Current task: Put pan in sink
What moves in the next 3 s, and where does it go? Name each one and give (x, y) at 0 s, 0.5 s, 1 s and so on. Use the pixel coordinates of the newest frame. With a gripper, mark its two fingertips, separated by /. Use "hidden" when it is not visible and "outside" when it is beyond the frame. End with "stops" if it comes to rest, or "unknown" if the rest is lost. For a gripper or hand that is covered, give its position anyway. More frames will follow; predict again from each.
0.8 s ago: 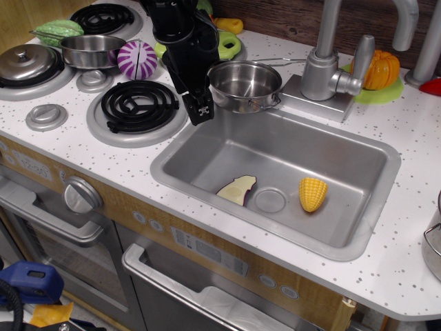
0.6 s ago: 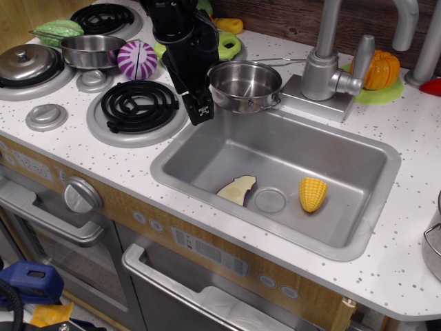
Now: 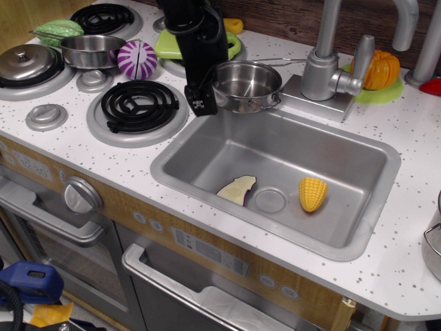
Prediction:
steel pan with two handles: (245, 86) (245, 86) (245, 86) (243, 86) (236, 83) (229, 96) (233, 138)
black robot gripper: (207, 114)/(219, 81) (226, 104)/(239, 73) (223, 116)/(238, 88) (223, 115)/(232, 98) (228, 111)/(230, 104) (234, 133)/(234, 125) (247, 170)/(245, 161)

